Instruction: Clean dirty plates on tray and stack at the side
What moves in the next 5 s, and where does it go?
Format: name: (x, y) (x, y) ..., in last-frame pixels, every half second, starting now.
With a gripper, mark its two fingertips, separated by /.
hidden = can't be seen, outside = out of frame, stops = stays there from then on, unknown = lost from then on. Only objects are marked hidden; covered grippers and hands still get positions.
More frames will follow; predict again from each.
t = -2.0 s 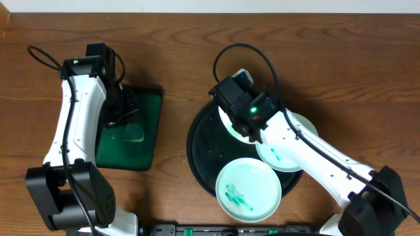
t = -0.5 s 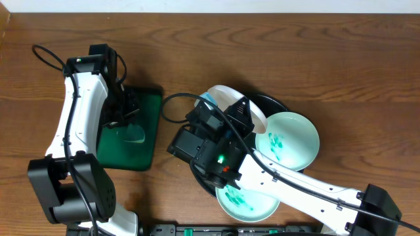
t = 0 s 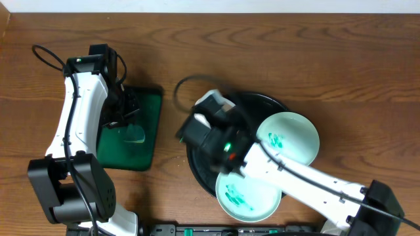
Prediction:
white plate: (223, 115) (238, 104) (323, 83) (344, 96) (340, 106) stops
mint green plate: (287, 142) (287, 142) (287, 142) (287, 142) (287, 142) (287, 142) (287, 142) (287, 142) (275, 137) (252, 136) (247, 131)
green sponge: (135, 127) (135, 127) (135, 127) (136, 126) (136, 127) (136, 127) (136, 127) (136, 127) (136, 127) (139, 126) (157, 123)
robot's left gripper: (130, 124)/(131, 123) (130, 124)/(131, 123) (130, 124)/(132, 123) (133, 123)/(134, 122) (133, 124)/(135, 123) (133, 124)/(135, 123) (133, 124)/(135, 123) (133, 123)/(135, 122) (133, 123)/(135, 122) (133, 123)/(135, 122) (152, 121)/(154, 121)
robot's right gripper: (240, 110)/(240, 110) (270, 98)/(270, 98) (356, 97)/(356, 97) (368, 115)/(368, 115) (360, 121)/(372, 132) (356, 105)/(370, 113) (308, 148)/(322, 155) (303, 151)/(311, 156) (304, 147)/(304, 147) (276, 139)/(276, 139) (275, 134)/(275, 134)

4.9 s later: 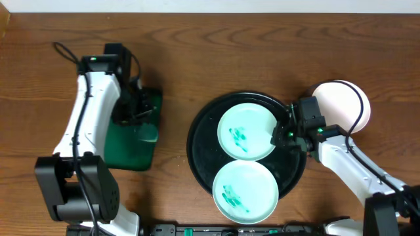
mint green plate: (245, 191) (250, 191) (253, 191) stops
green sponge: (148, 125) (194, 118) (234, 123) (247, 133) (235, 132) (232, 129) (231, 125) (225, 121) (242, 127) (252, 130) (234, 130)
robot's left gripper: (146, 122)/(147, 121) (192, 113)/(194, 113) (237, 122)/(238, 122) (248, 138)/(250, 138) (227, 132)/(229, 132) (226, 128)/(228, 129) (249, 118)/(251, 118) (220, 122)/(221, 122) (242, 125)/(243, 125) (251, 130)/(253, 130) (220, 130)/(222, 130)

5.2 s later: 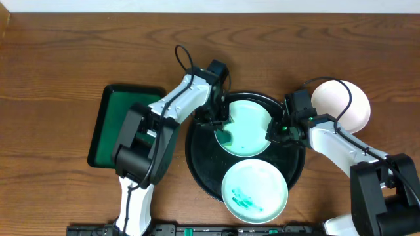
mint green plate: (255, 191) (254, 191) (254, 197) stops
green sponge: (224, 130) (192, 122) (156, 122) (142, 123) (170, 119) (214, 114) (235, 128) (239, 131) (239, 130) (231, 128) (192, 124)
robot's left gripper: (217, 129)/(219, 128) (188, 112)/(190, 112) (145, 121)/(147, 120) (131, 123)/(133, 122) (153, 118)/(155, 117) (222, 111)/(224, 110) (237, 131)/(239, 130) (247, 131)/(249, 131) (253, 131)/(254, 131) (228, 128)/(229, 128) (203, 116)/(205, 116)
robot's right gripper: (269, 137)/(269, 137) (269, 137)/(269, 137) (277, 134)/(277, 134) (278, 137)/(278, 137) (268, 129)/(268, 129) (265, 133)/(265, 133) (269, 128)/(269, 128) stops

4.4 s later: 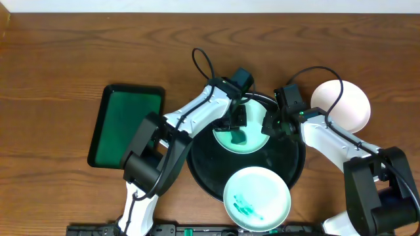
mint green plate: (241, 126) (243, 125) (244, 125) (245, 124) (253, 122) (263, 119) (261, 127) (258, 130) (247, 125) (295, 110) (335, 118)
green sponge: (238, 129) (200, 125) (161, 120) (138, 119) stops
robot's left gripper: (230, 129)/(232, 128) (208, 118)/(210, 118) (155, 116)/(157, 116) (128, 116)/(130, 115) stops
robot's right gripper: (269, 127)/(269, 127) (270, 128)/(270, 128) (270, 128)/(270, 128) (276, 114)/(276, 114) (281, 116)/(281, 116) (289, 106)/(289, 106) (273, 109)/(273, 109) (270, 109)/(270, 109) (263, 117)/(263, 117) (327, 110)/(327, 110) (369, 133)/(369, 133)

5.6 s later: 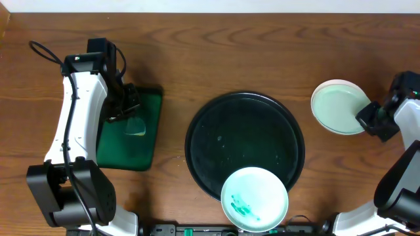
mint green plate: (255, 199) (255, 199) (255, 199) (255, 199) (255, 199) (254, 198) (251, 196) (253, 177) (253, 147) (245, 141) (241, 139)
green sponge: (136, 120) (136, 120) (136, 120) (136, 120) (136, 120) (136, 120) (136, 120) (137, 120) (149, 118) (173, 117) (186, 116)
round black tray: (245, 148) (245, 148) (245, 148) (245, 148) (245, 148) (245, 148) (245, 148) (245, 149) (241, 148) (235, 146) (231, 143)
robot's left gripper: (130, 116)/(132, 115) (130, 116)/(132, 115) (130, 116)/(132, 115) (130, 116)/(132, 116) (130, 117)/(132, 116) (131, 117)/(133, 116) (131, 117)/(133, 116) (131, 117)/(133, 116) (142, 115)/(144, 115) (181, 118)/(183, 117) (186, 116)/(187, 115)
robot's right gripper: (366, 127)/(366, 127) (359, 121)/(368, 130) (314, 105)/(327, 110) (278, 164)/(293, 167) (281, 209)/(293, 214) (268, 212)/(283, 222) (279, 218)/(279, 218) (274, 188)/(274, 188) (280, 160)/(280, 160) (270, 146)/(270, 146) (262, 151)/(262, 151)

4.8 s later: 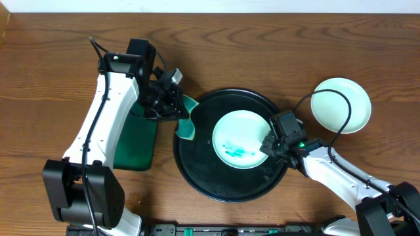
mint green plate: (242, 140) (239, 138) (238, 138) (238, 138) (238, 138) (238, 138) (237, 138) (236, 135) stops
green sponge: (186, 117) (186, 114) (186, 113) (186, 113) (186, 113) (186, 114) (186, 115) (186, 114) (199, 123) (208, 127) (215, 130)
round black tray: (232, 145) (229, 140) (229, 140) (229, 140) (229, 140) (229, 140) (229, 140) (228, 137) stops
robot's left gripper: (185, 118)/(187, 117) (185, 114)/(186, 114) (185, 113)/(186, 112) (185, 113)/(186, 112) (184, 113)/(186, 113) (184, 114)/(186, 113) (184, 114)/(186, 114) (184, 114)/(186, 113) (196, 120)/(198, 119) (237, 135)/(239, 135) (220, 136)/(221, 136)
robot's right gripper: (268, 147)/(268, 147) (260, 155)/(263, 157) (253, 152)/(261, 155) (265, 129)/(283, 126) (257, 129)/(270, 124) (256, 127)/(265, 124) (260, 126)/(260, 126) (263, 142)/(263, 142) stops

